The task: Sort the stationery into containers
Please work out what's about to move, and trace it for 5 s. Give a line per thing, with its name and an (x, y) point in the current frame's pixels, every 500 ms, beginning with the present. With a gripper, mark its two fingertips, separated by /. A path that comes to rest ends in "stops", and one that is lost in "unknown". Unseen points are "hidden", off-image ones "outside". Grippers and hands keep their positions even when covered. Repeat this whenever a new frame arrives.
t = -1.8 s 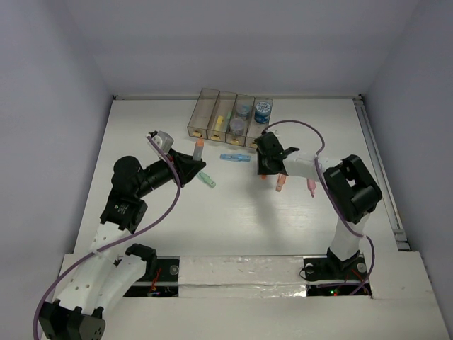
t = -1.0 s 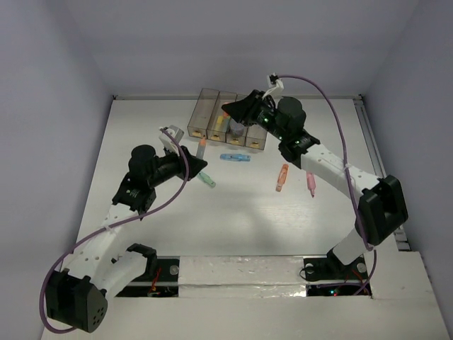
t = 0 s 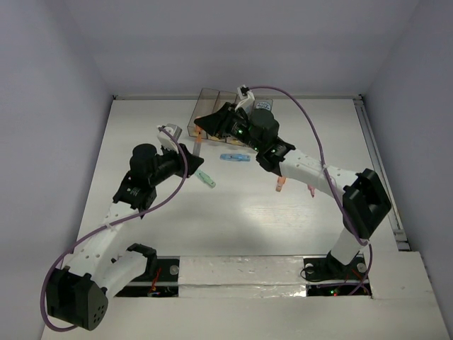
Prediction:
grey highlighter with orange tip: (197, 147) (197, 146) (193, 144) (188, 144) (185, 147) (186, 149) (188, 161) (185, 167) (182, 172) (180, 175) (188, 167)
orange highlighter cap: (198, 127) (197, 127) (195, 131) (188, 132) (186, 134) (186, 136) (189, 149) (186, 155) (183, 161) (181, 163) (185, 159)
robot's left gripper: (200, 158)/(203, 159) (200, 157)/(202, 158) (196, 155)/(199, 156) (191, 155)/(194, 156) (189, 157)/(193, 158) (189, 159)/(193, 160) (190, 171)/(194, 172) (187, 177)/(190, 178) (183, 182)/(186, 183) (180, 185)/(184, 186) (175, 157)/(188, 159)
robot's right gripper: (196, 119)/(199, 119) (194, 121)/(197, 121) (191, 125)/(194, 125) (183, 127)/(187, 127) (181, 131)/(185, 130) (181, 135)/(186, 134) (185, 149)/(189, 148) (183, 156)/(186, 155) (178, 162)/(181, 161) (177, 165)/(180, 164) (183, 147)/(187, 147)

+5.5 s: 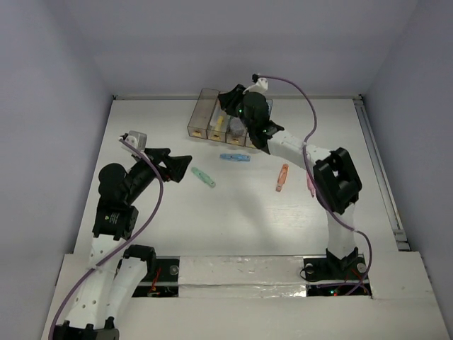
grey highlighter with orange tip: (217, 115) (224, 117) (223, 121) (222, 126) (222, 126) (222, 126) hidden (222, 126) stops
translucent green correction pen: (204, 177) (204, 177) (204, 177) (204, 177) (198, 178) (184, 180) (94, 182) (94, 183) (93, 183) (93, 183) hidden
robot's left gripper: (170, 149)/(191, 155) (170, 150)/(191, 155) (175, 151)/(178, 152) (174, 151)/(176, 152) (174, 152)/(176, 152) (174, 152)/(176, 152) (178, 153)/(180, 154) (175, 149)/(177, 149) (148, 152)/(155, 149) (112, 174)/(125, 167) (95, 185)/(111, 179)
robot's right gripper: (218, 96)/(223, 97) (218, 102)/(227, 104) (222, 114)/(222, 114) (197, 177)/(211, 168) (193, 181)/(205, 170) (197, 172)/(198, 171) (203, 138)/(203, 138) (203, 160)/(203, 160) (212, 168)/(212, 168) (230, 179)/(232, 179) (240, 185)/(242, 184)

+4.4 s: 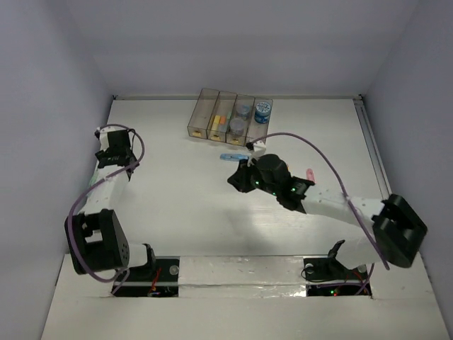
translucent green correction pen: (93, 183) hidden hidden hidden hidden hidden (166, 172) (179, 176) (192, 180) (200, 182) (205, 184)
robot's left gripper: (115, 171)/(126, 165) (97, 183)/(113, 178) (90, 177)/(105, 172) (89, 174)/(101, 170) (95, 171)/(100, 169) (115, 162)/(120, 160) (164, 163)/(168, 161) (185, 170)/(190, 166) (183, 153)/(192, 148) (178, 149)/(189, 147) (178, 150)/(188, 148)
robot's right gripper: (228, 179)/(229, 178) (240, 184)/(242, 183) (239, 191)/(241, 190) (241, 190)/(243, 189) (246, 186)/(248, 185) (245, 186)/(247, 185) (244, 189)/(247, 187) (232, 198)/(241, 193) (209, 192)/(219, 185) (199, 192)/(207, 182) (208, 187)/(211, 183)

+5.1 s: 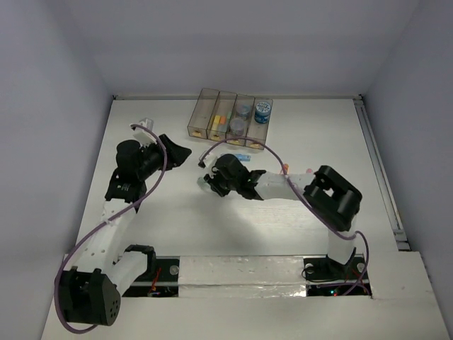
translucent green correction pen: (207, 184) (212, 169) (214, 157) (206, 158) (204, 159) (204, 166) (206, 173) (205, 177) (205, 183) (208, 186) (213, 188)
robot's left gripper: (181, 152)/(190, 150) (191, 171)/(198, 168) (191, 166)/(198, 162) (195, 158)/(196, 153) (199, 161)/(197, 153) (200, 163)/(197, 153) (205, 174)/(200, 157) (206, 177)/(200, 159) (206, 173)/(198, 155) (205, 171)/(199, 157) (206, 171)/(203, 161)
robot's right gripper: (212, 187)/(215, 183) (211, 170)/(214, 166) (214, 164)/(217, 160) (204, 159)/(207, 158) (202, 161)/(204, 159) (203, 167)/(205, 166) (206, 176)/(208, 175) (204, 179)/(207, 177) (203, 184)/(206, 182) (208, 189)/(210, 186) (212, 194)/(215, 192)

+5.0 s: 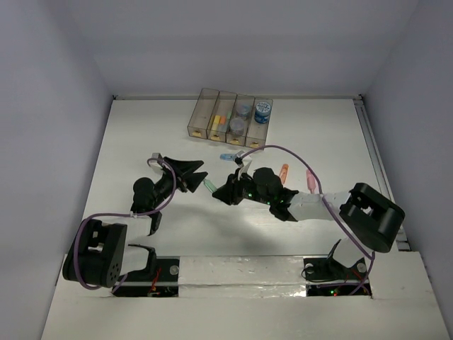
robot's left gripper: (206, 171)/(203, 161) (205, 167)/(204, 161) (200, 159)/(203, 155) (205, 165)/(209, 162) (207, 167)/(211, 164) (209, 170)/(213, 166) stops
robot's right gripper: (212, 194)/(215, 192) (215, 190)/(218, 188) (216, 193)/(219, 190) (213, 192)/(216, 189) (213, 192)/(216, 189) (213, 187)/(215, 184) (210, 184)/(213, 181) (212, 187)/(215, 184) (214, 187)/(217, 183) stops

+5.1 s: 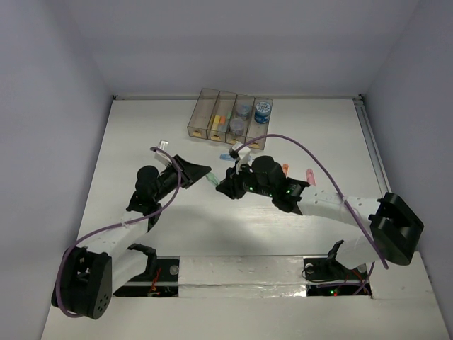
translucent green correction pen: (214, 181) (213, 180) (211, 177) hidden (217, 180) (216, 179) (215, 176) (212, 170) (212, 168) (213, 164) (213, 164)
robot's left gripper: (209, 168)/(210, 167) (209, 168)/(210, 167) (209, 167)/(210, 166) (214, 172)/(215, 171) (214, 168)/(216, 167) (214, 169)/(215, 168) (213, 165)/(214, 164) (210, 159)/(211, 158) (209, 157)/(211, 156) (210, 153)/(212, 152) (210, 151)/(212, 151)
robot's right gripper: (215, 187)/(218, 184) (213, 185)/(216, 182) (208, 179)/(212, 176) (206, 181)/(219, 170) (211, 187)/(222, 178) (215, 186)/(219, 183) (214, 181)/(218, 178) (211, 175)/(215, 171) (212, 171)/(215, 168) (213, 167)/(217, 163) (211, 167)/(214, 164)

